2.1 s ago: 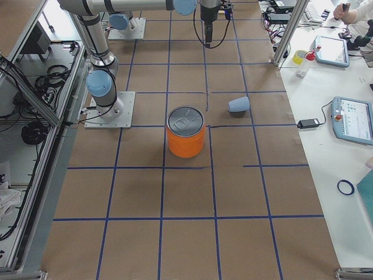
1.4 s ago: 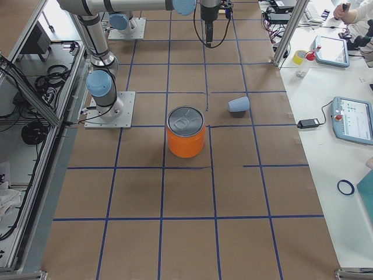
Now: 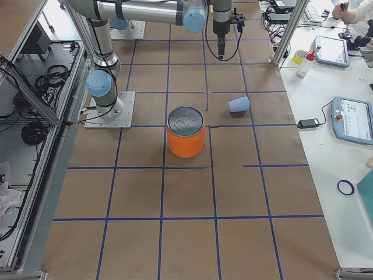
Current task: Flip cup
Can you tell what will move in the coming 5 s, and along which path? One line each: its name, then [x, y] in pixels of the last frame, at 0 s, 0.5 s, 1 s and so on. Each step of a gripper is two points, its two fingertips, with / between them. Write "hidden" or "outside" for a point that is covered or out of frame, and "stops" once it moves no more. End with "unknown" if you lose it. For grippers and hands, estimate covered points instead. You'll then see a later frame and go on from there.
light blue cup: [239, 105] [239, 105] [239, 105] [239, 105] [239, 105] [241, 102] [243, 99] [237, 72] [228, 55] [217, 47] [214, 49]
black robot gripper: [221, 60]/[221, 55] [231, 79]/[230, 73] [241, 98]/[239, 91] [245, 109]/[243, 101] [244, 112]/[242, 103] [246, 109]/[244, 101] [249, 106]/[246, 98] [245, 76]/[239, 70] [236, 55]/[229, 52] [224, 44]/[216, 42] [221, 45]/[213, 43]

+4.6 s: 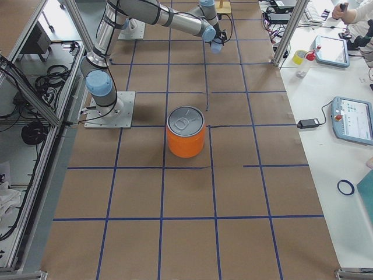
black robot gripper: [223, 43]/[215, 41] [221, 45]/[213, 43] [220, 46]/[211, 45] [221, 46]/[212, 44] [222, 45]/[213, 43] [229, 44]/[219, 41] [235, 48]/[225, 44] [242, 70]/[230, 63] [235, 67]/[226, 60] [225, 58]/[220, 52] [215, 50]/[215, 46]

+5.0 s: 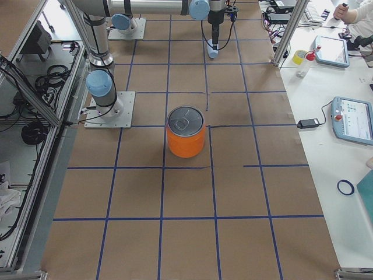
light blue cup: [212, 49] [213, 49] [214, 48] [218, 40] [221, 33] [225, 25] stops
black robot gripper: [215, 50]/[215, 45] [213, 52]/[213, 48] [211, 54]/[211, 50] [208, 55]/[208, 50] [205, 55]/[206, 50] [203, 55]/[203, 51] stops

